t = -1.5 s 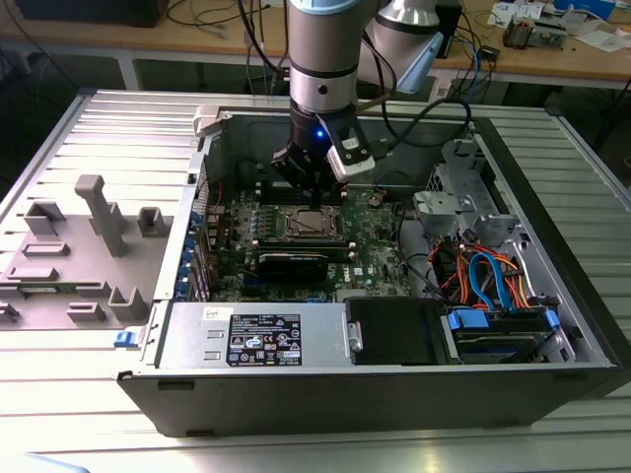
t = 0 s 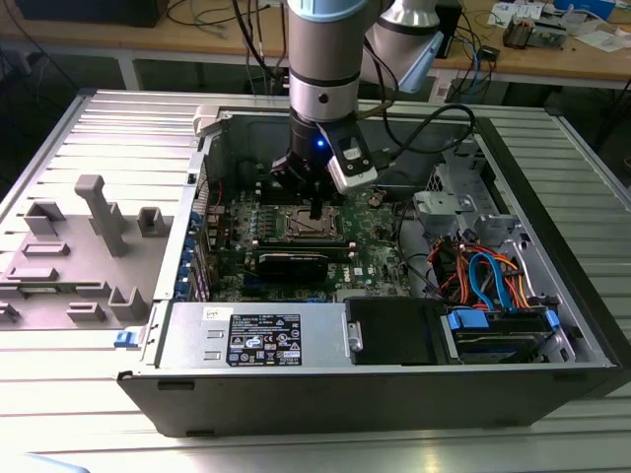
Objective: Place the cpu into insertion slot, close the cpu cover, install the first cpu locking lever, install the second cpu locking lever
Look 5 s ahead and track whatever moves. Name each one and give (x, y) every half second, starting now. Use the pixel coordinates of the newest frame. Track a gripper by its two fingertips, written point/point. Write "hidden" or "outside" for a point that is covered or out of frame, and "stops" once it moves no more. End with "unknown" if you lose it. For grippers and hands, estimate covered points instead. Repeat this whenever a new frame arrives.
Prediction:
gripper: (317, 215)/(316, 215) (315, 217)/(315, 217) (313, 218)/(313, 218) (309, 221)/(308, 221) (306, 223)/(306, 223) (305, 224)/(305, 224) stops

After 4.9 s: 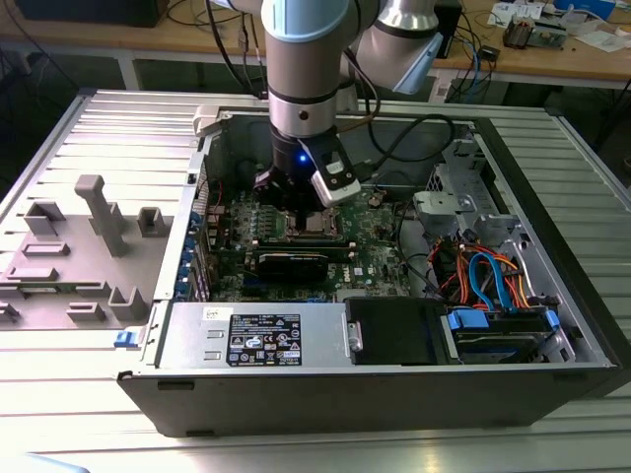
gripper: (302, 226)/(302, 226) (300, 227)/(300, 227) (300, 226)/(300, 226) (300, 227)/(300, 227) (300, 229)/(300, 229) (297, 233)/(297, 233) (294, 234)/(294, 234) (294, 236)/(293, 236) (293, 236)/(292, 236) stops

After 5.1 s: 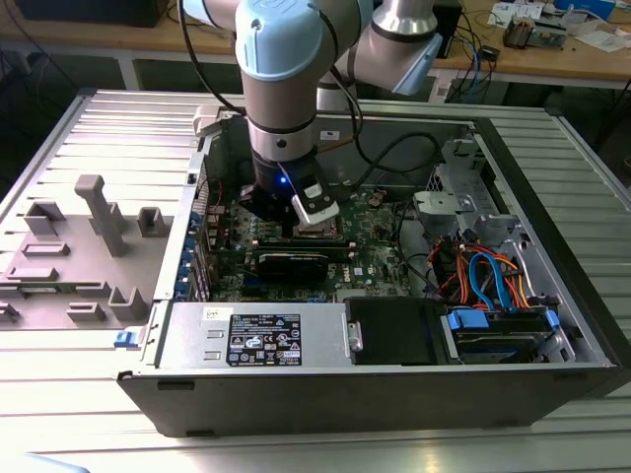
gripper: (288, 233)/(288, 233) (286, 234)/(286, 234) (286, 233)/(285, 233) (286, 232)/(285, 232) (286, 223)/(285, 223) (286, 211)/(286, 211) (289, 212)/(288, 212) (295, 213)/(295, 213) (298, 214)/(298, 214) stops

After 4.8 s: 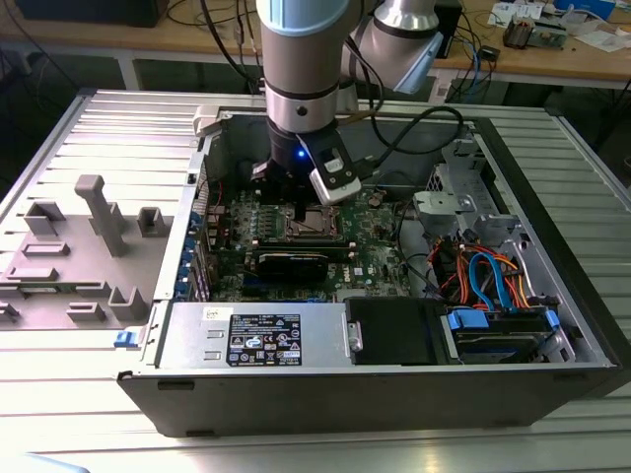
gripper: (301, 217)/(301, 217) (301, 219)/(301, 219) (301, 222)/(301, 222) (299, 225)/(299, 225) (298, 227)/(297, 227) (294, 230)/(294, 230) (289, 235)/(289, 235) stops

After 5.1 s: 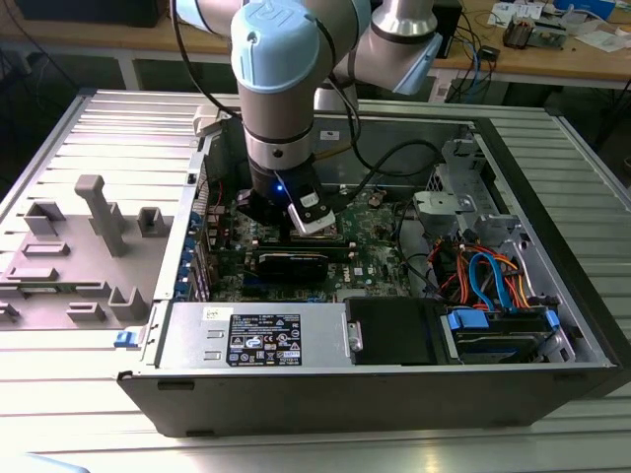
gripper: (286, 236)/(286, 236) (285, 236)/(284, 236) (284, 235)/(284, 235) (283, 235)/(283, 235) (279, 236)/(279, 236) (278, 236)/(278, 236) (278, 236)/(278, 236) (278, 232)/(278, 232) (278, 223)/(278, 223) (278, 216)/(278, 216) (282, 215)/(281, 215)

